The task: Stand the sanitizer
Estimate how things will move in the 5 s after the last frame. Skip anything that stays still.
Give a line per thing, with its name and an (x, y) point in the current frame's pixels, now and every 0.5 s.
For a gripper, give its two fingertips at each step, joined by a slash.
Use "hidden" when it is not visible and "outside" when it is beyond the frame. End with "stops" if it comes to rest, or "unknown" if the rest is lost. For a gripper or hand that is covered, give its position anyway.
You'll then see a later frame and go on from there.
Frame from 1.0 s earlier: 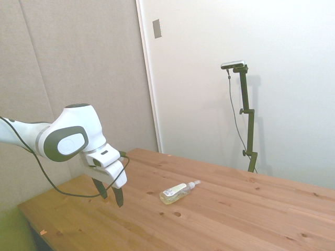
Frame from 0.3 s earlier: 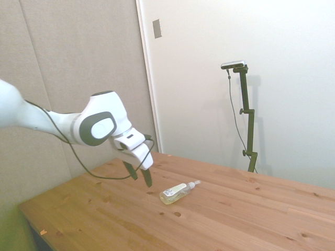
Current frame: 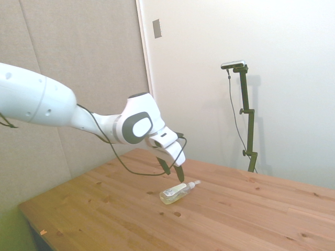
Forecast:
clear sanitizer pump bottle: (177, 192) (177, 192) (177, 192) (178, 193) (179, 193) (179, 192) (175, 182) (171, 175) (167, 173) (164, 171) (163, 171)
gripper: (181, 179)/(169, 173) (201, 181)/(189, 174) (204, 187)/(192, 180) (205, 190)/(194, 183) (201, 189)/(196, 185) (200, 186)/(199, 186) (187, 163)/(186, 163) (175, 153)/(175, 153) (167, 152)/(167, 152) (164, 152)/(163, 152) (162, 152)/(161, 152)

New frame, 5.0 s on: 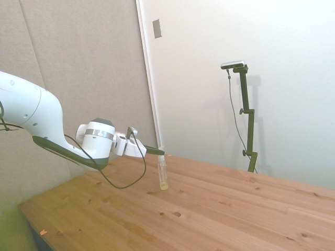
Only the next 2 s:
gripper: (162, 152)/(161, 152) (161, 158)/(158, 155) (152, 169)/(146, 164) (128, 190)/(119, 187) (116, 188)/(102, 186)

